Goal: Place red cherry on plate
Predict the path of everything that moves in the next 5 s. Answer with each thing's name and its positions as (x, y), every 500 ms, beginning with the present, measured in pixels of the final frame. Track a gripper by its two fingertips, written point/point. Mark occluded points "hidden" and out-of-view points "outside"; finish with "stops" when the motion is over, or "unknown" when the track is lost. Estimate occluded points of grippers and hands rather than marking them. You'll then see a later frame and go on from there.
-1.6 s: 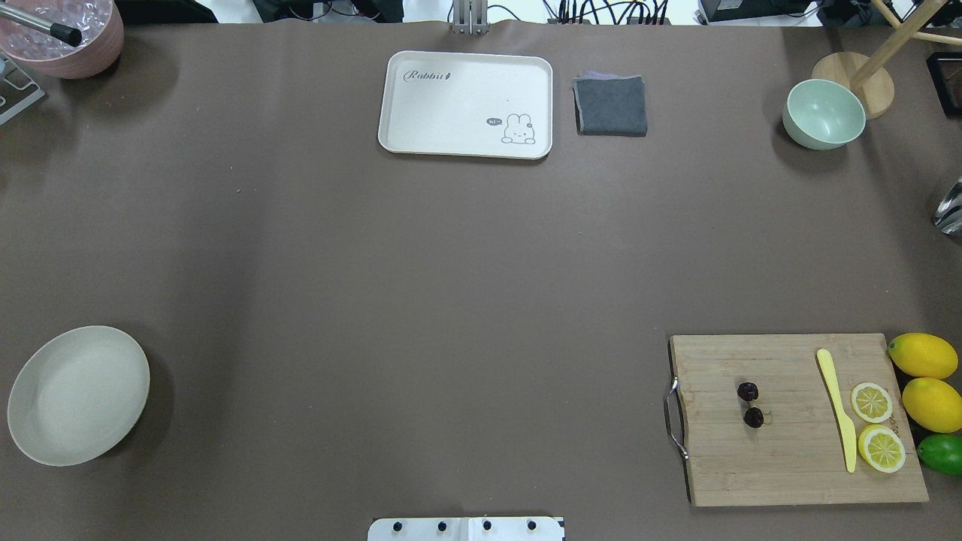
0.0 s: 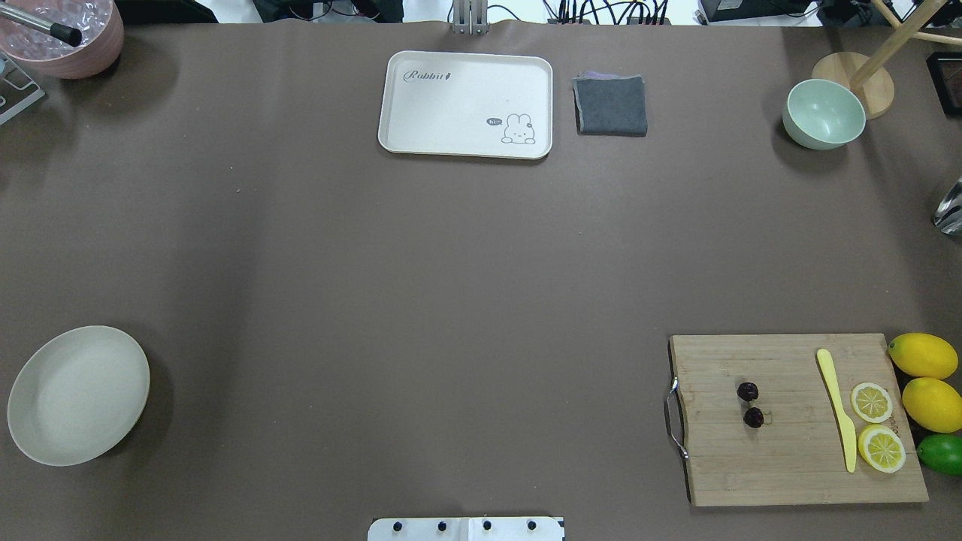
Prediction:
robot's left gripper: outside outside outside outside outside outside outside outside outside outside/(4, 305) (20, 342)/(51, 356)

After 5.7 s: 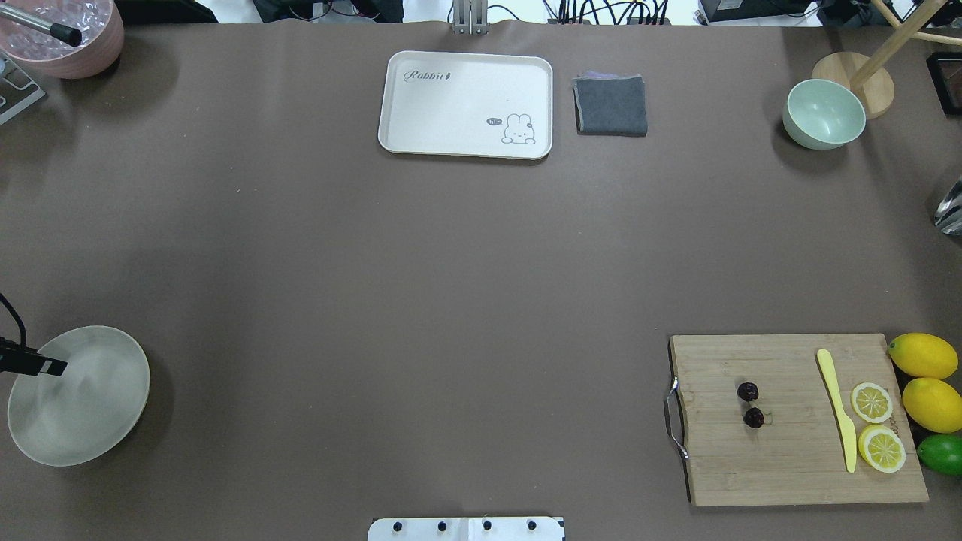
round cream plate: (78, 395) (89, 394) (112, 338) (194, 285) (337, 279) (458, 282) (467, 307) stops
robot's left gripper: (41, 359)/(64, 370) (54, 367)/(57, 369) (53, 341)/(55, 342) (148, 220)/(150, 220) (337, 218)/(339, 217) (401, 284)/(403, 284) (405, 306)/(415, 305) (338, 247)/(387, 245) (273, 196)/(323, 200) (239, 179)/(290, 184) (229, 181)/(280, 186)
robot's right gripper: outside outside outside outside outside outside outside outside (845, 232)/(904, 243) (745, 306)/(801, 316) (726, 376)/(783, 382)

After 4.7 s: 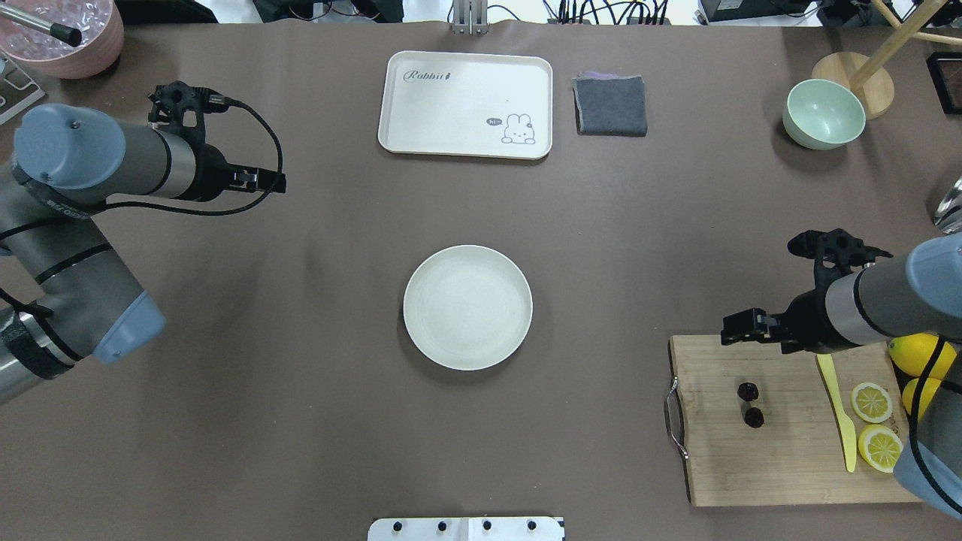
pair of dark red cherries: (750, 404) (750, 404) (750, 404) (728, 381) (697, 348) (660, 321) (593, 315) (526, 309) (463, 304) stops
robot's left gripper: (232, 181)/(283, 186) (229, 180)/(280, 186) (229, 180)/(280, 187) (229, 180)/(280, 187) (228, 180)/(279, 187) (200, 169)/(252, 179) (182, 170)/(235, 181) (175, 173)/(227, 184) (171, 175)/(224, 186) (163, 171)/(216, 181) (64, 137)/(118, 153)
robot's right gripper: (727, 335)/(783, 343) (733, 393)/(791, 397) (741, 414)/(787, 416) (763, 406)/(765, 407) (762, 381)/(763, 381) (656, 316)/(658, 317) (545, 304)/(546, 304) (484, 305)/(486, 306) (471, 302)/(474, 302) (456, 293)/(497, 297) (541, 227)/(601, 235)

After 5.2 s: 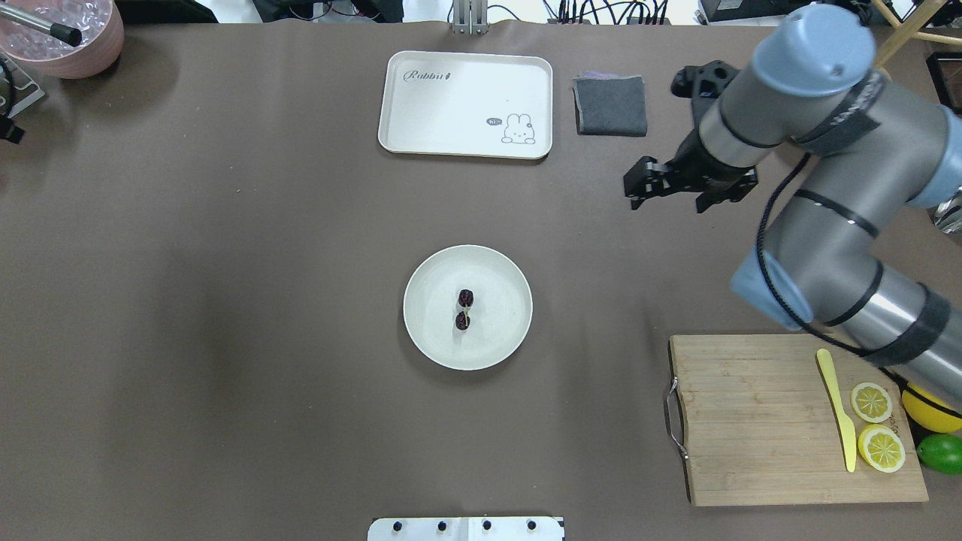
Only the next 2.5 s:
robot's left gripper: outside/(22, 140) outside outside outside outside outside
robot's right gripper: (639, 205)/(698, 207) (877, 183)/(934, 175) outside outside outside outside

